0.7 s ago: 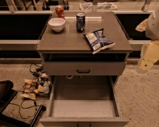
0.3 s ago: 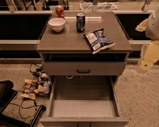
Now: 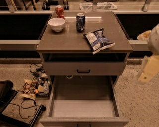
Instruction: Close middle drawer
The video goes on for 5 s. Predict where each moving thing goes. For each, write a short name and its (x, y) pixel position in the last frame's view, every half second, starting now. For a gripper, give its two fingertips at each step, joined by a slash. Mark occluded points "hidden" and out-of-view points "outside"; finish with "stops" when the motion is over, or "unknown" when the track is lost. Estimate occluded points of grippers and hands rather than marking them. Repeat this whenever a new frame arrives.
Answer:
grey drawer with black handle: (84, 101) (84, 101) (84, 101) (84, 101) (84, 101) (84, 101) (84, 101) (84, 101) (84, 101) (84, 99) (84, 96)
robot gripper: (138, 38)/(139, 83) (137, 58)/(136, 103) (135, 79)/(130, 118) (133, 92)/(125, 126) (131, 98)/(123, 126) (129, 104)/(122, 126) outside outside outside (102, 123)/(102, 126) (100, 118)/(100, 120)

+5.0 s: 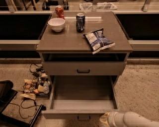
grey drawer with black handle: (84, 96) (84, 92) (83, 89) (83, 87) (83, 85) (83, 83) (83, 81) stops
robot gripper: (100, 118)/(100, 120) (98, 110)/(98, 112) (97, 104)/(97, 106) (97, 99)/(97, 101) (96, 96)/(96, 98) (97, 94)/(97, 95) (96, 90)/(97, 91) (96, 87)/(97, 89) (97, 91)/(98, 92) (101, 96)/(101, 97) (111, 98)/(112, 101)

